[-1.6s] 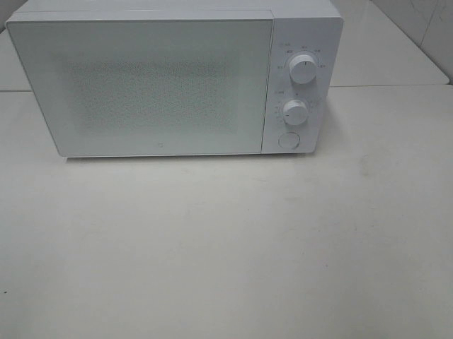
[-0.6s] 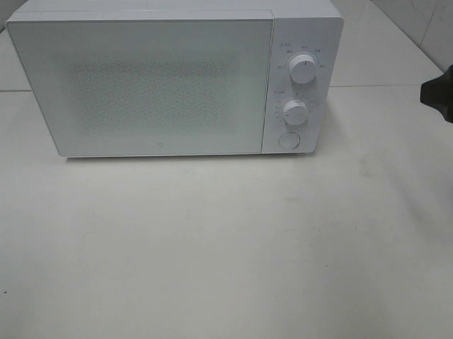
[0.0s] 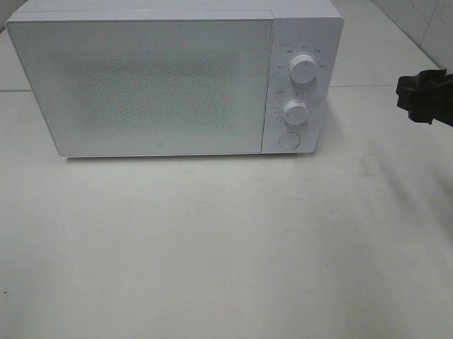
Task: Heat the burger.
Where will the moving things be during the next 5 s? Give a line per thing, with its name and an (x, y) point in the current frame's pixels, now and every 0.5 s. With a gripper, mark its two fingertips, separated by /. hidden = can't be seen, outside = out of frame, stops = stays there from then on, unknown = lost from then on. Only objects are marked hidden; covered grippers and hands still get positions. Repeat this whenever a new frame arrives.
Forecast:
right gripper: (405, 80)/(411, 79) (362, 102)/(367, 102) (318, 124)/(323, 124) (300, 138)/(304, 140) (299, 148)/(302, 151) (297, 157)/(299, 162) (305, 170)/(305, 178) (306, 166)/(306, 173) (295, 148)/(295, 154) (290, 140)/(290, 146) (290, 136)/(290, 142)

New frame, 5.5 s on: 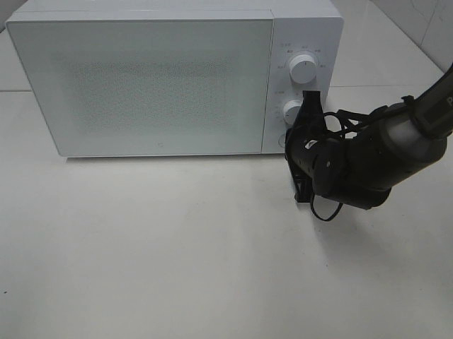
white microwave door: (150, 88) (144, 100) (139, 112) (125, 128) (85, 152) (76, 157) stops
right gripper: (289, 136)/(289, 142) (288, 137)/(288, 142) (286, 137)/(286, 142) (285, 137)/(285, 143) (286, 137)/(286, 142) (287, 138)/(287, 143) (283, 149)/(284, 154) (273, 148)/(276, 152) (256, 154)/(260, 158) (266, 155)/(272, 162) (270, 137)/(278, 149)

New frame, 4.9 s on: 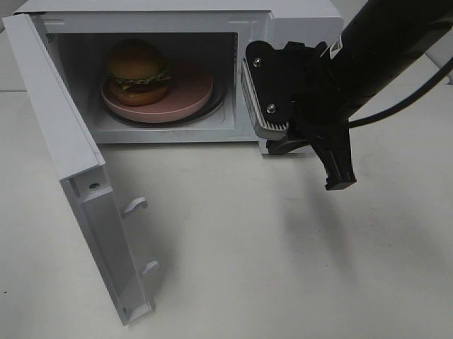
pink plate: (157, 91) (157, 91) (157, 91) (157, 91) (157, 91) (157, 91) (157, 91) (161, 90) (165, 94) (164, 101) (170, 102)
burger: (138, 72) (138, 72) (138, 72) (138, 72) (138, 72) (138, 72) (138, 72) (142, 71) (145, 75) (141, 84) (146, 85)
right gripper: (269, 143)/(275, 150) (272, 113)/(290, 144) (235, 109)/(253, 140) (198, 107)/(211, 138) (188, 104)/(198, 134) (177, 101)/(185, 131) (171, 99)/(176, 126) (171, 102)/(175, 121) (172, 110)/(175, 121) (176, 116)/(180, 126) (187, 113)/(190, 124)

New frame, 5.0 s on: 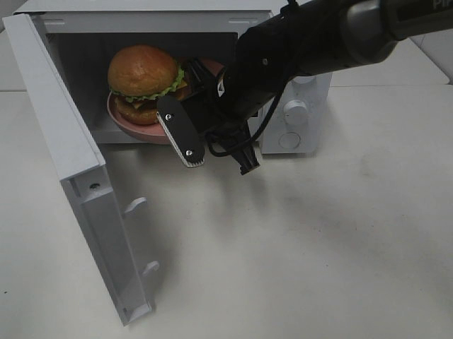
pink plate: (170, 102) (185, 115) (217, 128) (260, 139) (334, 130) (411, 121) (452, 124) hidden hidden hidden hidden
burger: (146, 85) (158, 98) (186, 109) (229, 118) (303, 101) (384, 84) (427, 85) hidden hidden hidden hidden
right gripper: (188, 113)/(190, 124) (208, 129)/(211, 139) (249, 144)/(251, 153) (304, 155)/(306, 166) (389, 148)/(390, 159) (452, 138)/(452, 148) outside outside outside (452, 233)/(452, 240) (452, 226)/(451, 234)

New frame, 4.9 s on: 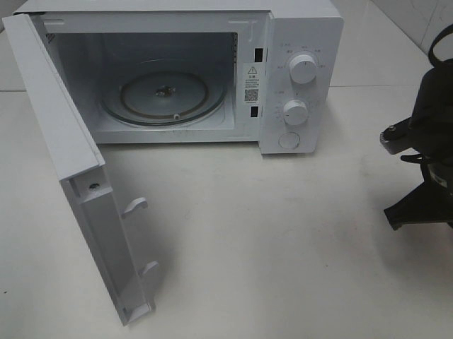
right gripper: (452, 226)/(452, 233) (452, 227)/(445, 235) (450, 224)/(426, 230) (448, 200)/(417, 212) outside outside outside outside outside outside outside

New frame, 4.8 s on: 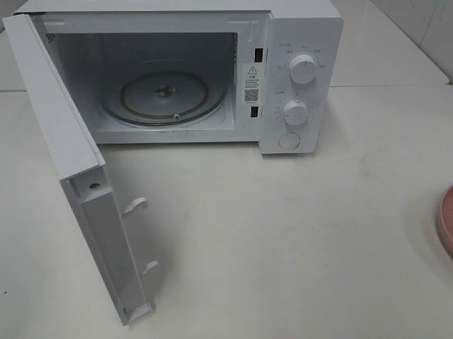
white microwave door: (76, 157) (76, 157) (76, 157) (76, 157) (76, 157) (76, 157) (76, 157) (76, 157) (76, 157) (106, 141) (135, 118)
left gripper: outside outside outside outside outside outside outside outside (23, 113)/(28, 118) (68, 107)/(73, 112) (128, 97)/(133, 101)

